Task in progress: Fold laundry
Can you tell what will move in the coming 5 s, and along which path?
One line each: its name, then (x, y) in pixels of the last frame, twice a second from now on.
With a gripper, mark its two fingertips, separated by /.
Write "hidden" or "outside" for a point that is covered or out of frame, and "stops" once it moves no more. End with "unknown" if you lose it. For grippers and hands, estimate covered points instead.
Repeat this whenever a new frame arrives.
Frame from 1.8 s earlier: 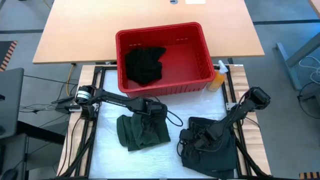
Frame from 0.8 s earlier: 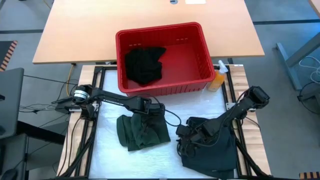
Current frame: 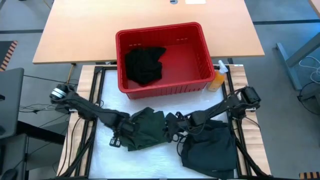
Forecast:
left gripper: (133, 136)/(135, 133) (131, 134)/(134, 130) (134, 132)/(138, 130) (137, 129)/(142, 129) (139, 125)/(143, 125) (138, 119)/(141, 120) (134, 118)/(138, 119) (126, 130)/(132, 130) (121, 132)/(122, 128) (119, 129)/(119, 127) (119, 129)/(119, 125)
right gripper: (164, 134)/(166, 138) (162, 134)/(164, 138) (163, 137)/(165, 140) (164, 140)/(166, 142) (164, 140)/(166, 142) (164, 140)/(166, 143) (164, 140)/(166, 143) (163, 138)/(166, 141) (155, 130)/(158, 136) (158, 129)/(161, 132) (160, 128)/(162, 131)

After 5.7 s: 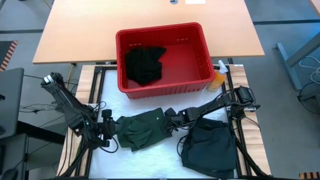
dark green shorts: (142, 129) (142, 129) (142, 129) (141, 130) (139, 131) (139, 132) (141, 131) (151, 128) (158, 128) (157, 129) (143, 133)
left gripper: (119, 129)/(120, 124) (139, 131)/(141, 126) (156, 133)/(157, 129) (145, 140)/(146, 136) (124, 144)/(124, 140) (123, 143)/(122, 139) (132, 141)/(130, 136) (141, 135)/(141, 132) (151, 131)/(151, 128) (152, 127)/(152, 125) (137, 124)/(138, 122)
right gripper: (162, 127)/(164, 129) (162, 127)/(163, 130) (162, 127)/(163, 130) (162, 127)/(163, 130) (162, 127)/(163, 130) (162, 126)/(163, 129) (163, 125)/(165, 128) (169, 119)/(171, 122) (174, 117)/(175, 120) (169, 120)/(170, 124) (152, 130)/(153, 134)

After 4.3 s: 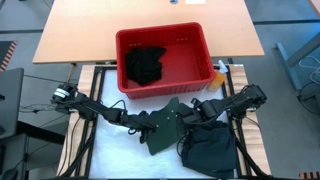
dark green shorts: (163, 128) (149, 131) (138, 134) (144, 134) (158, 137) (165, 136) (163, 136) (167, 136) (172, 136) (170, 135) (168, 133)
left gripper: (158, 129)/(158, 126) (143, 125)/(143, 123) (133, 125)/(133, 122) (143, 134)/(143, 132) (163, 145)/(166, 143) (169, 144)/(172, 142) (167, 141)/(170, 139) (172, 138)/(174, 136) (173, 132)/(175, 129) (163, 126)/(166, 122) (148, 116)/(150, 113)
right gripper: (176, 116)/(177, 120) (159, 126)/(159, 130) (146, 134)/(147, 138) (154, 135)/(154, 138) (168, 138)/(167, 141) (171, 141)/(170, 143) (167, 141)/(166, 144) (165, 142)/(164, 145) (166, 139)/(166, 143) (164, 135)/(163, 139) (155, 131)/(157, 135)

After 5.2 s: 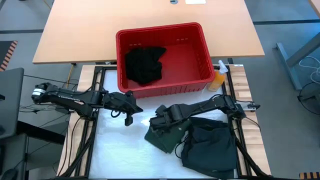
left gripper: (142, 111)/(143, 109) (153, 124)/(155, 121) (157, 136)/(159, 131) (158, 139)/(160, 133) (162, 139)/(163, 134) (161, 136)/(162, 132) (147, 125)/(150, 123) (151, 127)/(152, 120) (161, 129)/(162, 123) (162, 130)/(162, 127) (163, 124)/(163, 121)
right gripper: (152, 129)/(154, 133) (160, 130)/(163, 135) (170, 131)/(172, 138) (171, 131)/(173, 139) (169, 132)/(170, 138) (173, 125)/(174, 132) (169, 136)/(170, 143) (166, 136)/(169, 147) (164, 138)/(167, 147) (166, 138)/(167, 142) (172, 127)/(173, 130)

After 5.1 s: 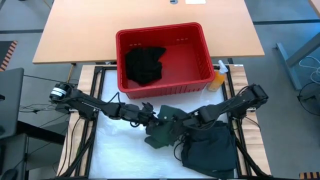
dark green shorts: (167, 127) (187, 137) (214, 149) (217, 151) (214, 150) stops
left gripper: (163, 123)/(163, 120) (181, 131)/(181, 129) (207, 143)/(209, 140) (211, 144)/(212, 141) (207, 144)/(208, 140) (202, 139)/(209, 133) (195, 126)/(202, 120) (167, 81)/(173, 76) (144, 58)/(150, 54) (141, 60)/(148, 55) (145, 56)/(149, 53)
right gripper: (173, 125)/(174, 129) (198, 132)/(200, 136) (224, 145)/(226, 148) (225, 148)/(226, 151) (223, 148)/(225, 152) (219, 147)/(220, 155) (219, 147)/(219, 158) (219, 138)/(222, 147) (200, 101)/(197, 105) (192, 86)/(189, 90) (193, 92)/(190, 96)

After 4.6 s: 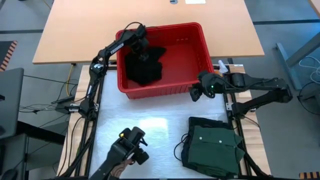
black garment: (143, 64) (150, 67) (160, 86) (136, 122) (116, 135) (119, 142) (120, 147) (121, 147) (121, 147) (122, 146) (130, 144)
left gripper: (142, 61)/(149, 57) (146, 55)/(149, 53) (129, 78)/(131, 76) (99, 127)/(100, 124) (88, 144)/(88, 141) (100, 146)/(100, 143) (110, 148)/(111, 145) (119, 150)/(119, 147) (122, 148)/(123, 145) (135, 143)/(136, 139) (140, 140)/(142, 134)
right gripper: (191, 85)/(189, 89) (194, 93)/(191, 98) (198, 105)/(197, 112) (184, 119)/(184, 126) (170, 121)/(168, 126) (160, 110)/(158, 113) (151, 100)/(150, 102) (144, 93)/(143, 95) (154, 110)/(151, 114) (166, 148)/(166, 155) (169, 141)/(167, 147)

